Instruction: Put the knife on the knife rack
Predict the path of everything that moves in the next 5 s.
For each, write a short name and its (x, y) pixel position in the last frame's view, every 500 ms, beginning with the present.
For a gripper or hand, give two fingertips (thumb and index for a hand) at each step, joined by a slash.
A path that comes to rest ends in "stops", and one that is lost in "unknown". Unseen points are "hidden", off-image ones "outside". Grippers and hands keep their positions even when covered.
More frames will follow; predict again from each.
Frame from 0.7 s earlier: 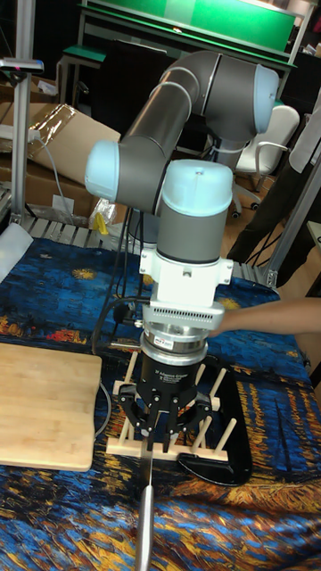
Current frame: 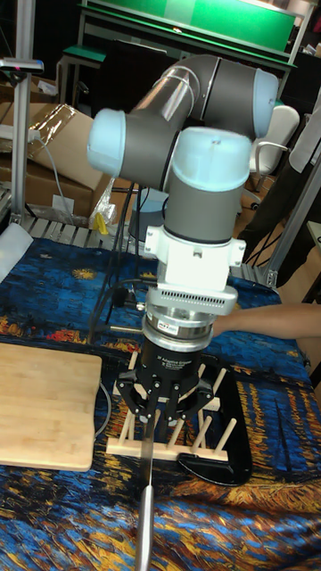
steel knife: (146, 499) (146, 499) (146, 499) (146, 499) (146, 499) (145, 492) (143, 485) (142, 477) (144, 458) (148, 445) (151, 442)
black two-finger gripper: (148, 438)/(162, 440) (145, 455)/(165, 458) (141, 472)/(168, 476) (140, 480)/(167, 484) (139, 481)/(161, 485) (141, 473)/(157, 476) (143, 465)/(154, 467) (144, 457)/(150, 459) (146, 437)/(151, 439) (148, 424)/(155, 425) (151, 422)/(158, 423)

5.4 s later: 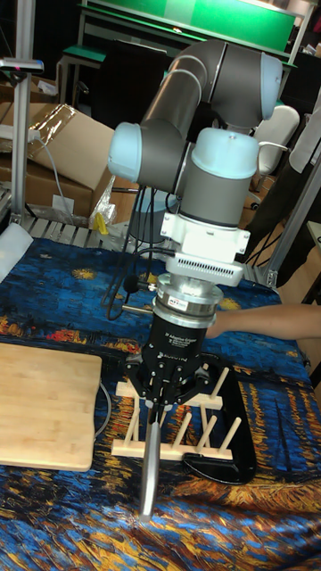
steel knife: (153, 443) (150, 447) (148, 449) (147, 451) (146, 452) (147, 449) (148, 445) (149, 442) stops
black two-finger gripper: (151, 422)/(159, 424) (149, 427)/(156, 429) (148, 430)/(155, 431) (147, 432)/(155, 433) (146, 434)/(154, 435) (149, 422)/(159, 424) (151, 410)/(163, 413) (153, 399)/(168, 401) (140, 388)/(149, 389) (129, 379)/(134, 380) (120, 374)/(125, 376)
human hand: (187, 315)/(182, 324) (187, 315)/(182, 324) (187, 315)/(182, 324) (187, 315)/(182, 324) (187, 315)/(182, 324) (187, 315)/(182, 324) (187, 315)/(182, 324) (187, 315)/(182, 324) (186, 314)/(181, 323) (199, 322)/(195, 331) (234, 344)/(230, 353)

